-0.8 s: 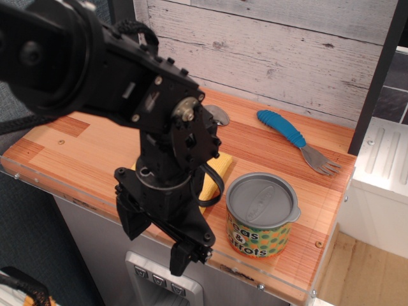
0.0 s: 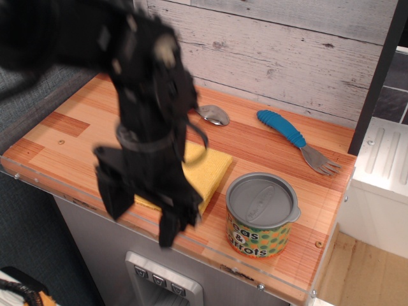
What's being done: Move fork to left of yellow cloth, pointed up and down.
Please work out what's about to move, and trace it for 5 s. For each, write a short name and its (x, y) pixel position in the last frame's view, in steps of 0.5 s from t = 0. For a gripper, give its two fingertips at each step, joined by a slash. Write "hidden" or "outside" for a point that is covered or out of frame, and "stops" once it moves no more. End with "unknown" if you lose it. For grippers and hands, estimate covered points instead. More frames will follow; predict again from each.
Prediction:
blue-handled fork: (298, 142) (298, 142) (298, 142) (298, 142) (298, 142) (298, 142) (298, 142) (298, 141) (285, 138) (237, 122) (178, 121)
black robot gripper: (115, 219)/(165, 247) (139, 174)/(197, 189) (182, 154)/(236, 152) (228, 140)/(272, 127) (250, 137)/(290, 123) (266, 137)/(303, 123) (274, 142)/(308, 129) (280, 147)/(308, 136) (269, 142)/(287, 135) (221, 129)/(236, 121) (166, 133)/(173, 122)

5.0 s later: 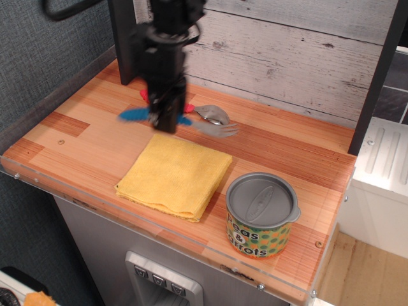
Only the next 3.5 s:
blue-handled fork: (178, 121) (156, 123) (134, 126) (112, 128) (100, 131) (94, 135) (94, 136) (98, 142)
black robot gripper: (166, 133)/(173, 122) (148, 136)/(148, 125) (130, 139)/(124, 128) (112, 142)/(99, 130) (100, 146)/(86, 134) (93, 151)/(79, 138) (91, 152)/(78, 139) (98, 157)/(75, 138)

